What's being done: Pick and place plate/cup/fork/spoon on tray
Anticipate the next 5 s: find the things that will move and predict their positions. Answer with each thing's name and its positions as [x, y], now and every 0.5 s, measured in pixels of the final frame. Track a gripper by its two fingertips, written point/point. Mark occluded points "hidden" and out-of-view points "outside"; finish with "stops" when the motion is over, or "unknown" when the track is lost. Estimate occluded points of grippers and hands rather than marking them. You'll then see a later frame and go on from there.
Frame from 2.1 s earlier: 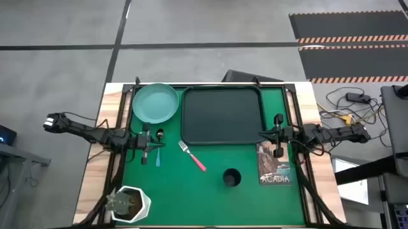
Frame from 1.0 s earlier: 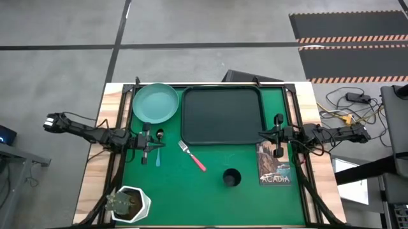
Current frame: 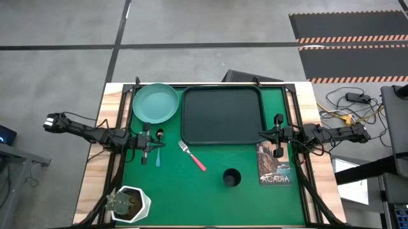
robot's left gripper: [165, 146]/[165, 146] [166, 141]/[166, 141] [166, 138]/[166, 138] [149, 122]/[149, 122] [157, 109]/[157, 109] [168, 100]/[168, 100] [181, 96]/[181, 96] [183, 109]/[183, 109] [174, 119]/[174, 119] [170, 123]/[170, 124] [166, 116]/[169, 120]
robot's right gripper: [258, 134]/[258, 134] [258, 134]/[258, 134] [262, 120]/[262, 120] [264, 115]/[264, 115] [271, 108]/[271, 108] [277, 103]/[278, 103] [282, 100]/[282, 100] [281, 101]/[281, 101] [280, 101]/[280, 101] [278, 102]/[278, 102] [277, 103]/[277, 103]

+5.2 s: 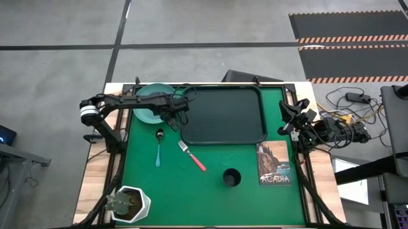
teal plate: [156, 103] [156, 103] [154, 103] [166, 95] [183, 93] [199, 99] [208, 104] [207, 108] [207, 109] [206, 107] [205, 105]
robot's left gripper: [166, 116]/[169, 120] [166, 119]/[168, 122] [165, 118]/[165, 118] [171, 108]/[171, 108] [200, 113]/[200, 113] [210, 120]/[210, 120] [213, 125]/[213, 125] [213, 127]/[213, 127] [212, 125]/[213, 128] [204, 123]/[206, 126] [206, 122]/[208, 125]

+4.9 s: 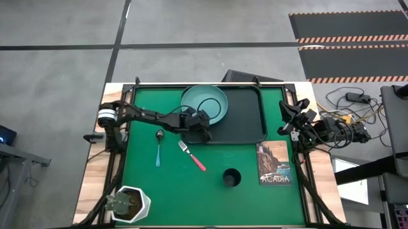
black cup: [231, 177] [231, 177] [231, 177] [231, 177] [231, 177] [231, 177] [231, 178] [231, 179] [230, 173] [226, 154] [231, 109]
robot's left gripper: [205, 122]/[206, 125] [206, 124]/[207, 129] [181, 117]/[182, 122] [170, 112]/[172, 116] stops
robot's right gripper: [277, 103]/[277, 103] [273, 110]/[273, 110] [257, 127]/[257, 127] [239, 135]/[239, 135] [230, 154]/[230, 154] [227, 169]/[227, 169] [227, 171]/[227, 167] [227, 175]/[228, 169] [227, 172]/[227, 172] [224, 145]/[224, 145] [232, 100]/[232, 100]

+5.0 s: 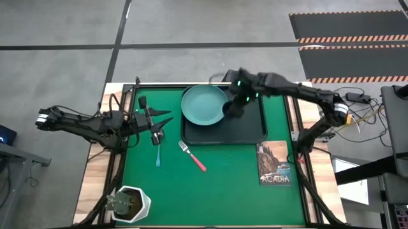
black cup: [231, 109] [237, 95] [240, 88] stops
robot's right gripper: [232, 100]/[232, 100] [249, 80]/[249, 80] [246, 80]/[246, 80] [247, 80]/[247, 80] [246, 80]/[248, 80] [247, 78]/[250, 77] [241, 84]/[244, 83] [228, 110]/[231, 108] [210, 132]/[211, 130] [197, 151]/[198, 148] [195, 162]/[196, 160]

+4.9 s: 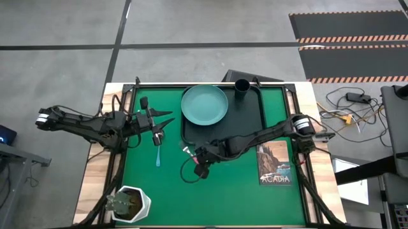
fork with pink handle: [193, 156] [193, 156] [193, 156] [191, 157] [189, 160] [195, 157] [215, 141] [230, 128] [239, 116] [241, 116] [246, 116]
robot's left gripper: [173, 113]/[174, 117] [173, 113]/[174, 117] [173, 113]/[174, 117] [173, 113]/[174, 117] [173, 113]/[174, 117] [173, 113]/[174, 117] [172, 112]/[173, 117] [167, 109]/[169, 114] stops
robot's right gripper: [196, 160]/[197, 157] [190, 166]/[192, 162] [191, 164]/[193, 158] [192, 164]/[194, 159] [193, 164]/[194, 162] [196, 163]/[197, 161] [218, 148]/[219, 147] [235, 131]/[236, 131] [236, 120]/[238, 120] [238, 120]/[239, 120] [243, 121]/[245, 120]

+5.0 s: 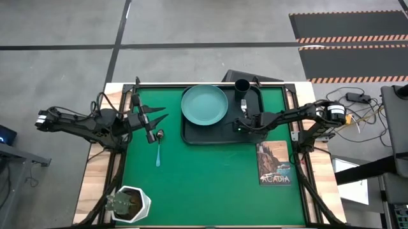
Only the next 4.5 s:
robot's left gripper: [166, 109]/[168, 113] [166, 109]/[168, 113] [166, 109]/[168, 113] [166, 109]/[168, 114] [176, 115]/[177, 119] [179, 118]/[181, 121] [158, 134]/[161, 135] [155, 140]/[157, 141] [155, 141]/[159, 142] [157, 141]/[162, 143]
robot's right gripper: [243, 121]/[245, 120] [246, 121]/[248, 121] [247, 123]/[252, 122] [243, 122]/[247, 120] [235, 128]/[236, 126] [235, 130]/[235, 128] [246, 121]/[246, 119] [248, 120]/[249, 118] [249, 117]/[250, 115] [250, 117]/[250, 115]

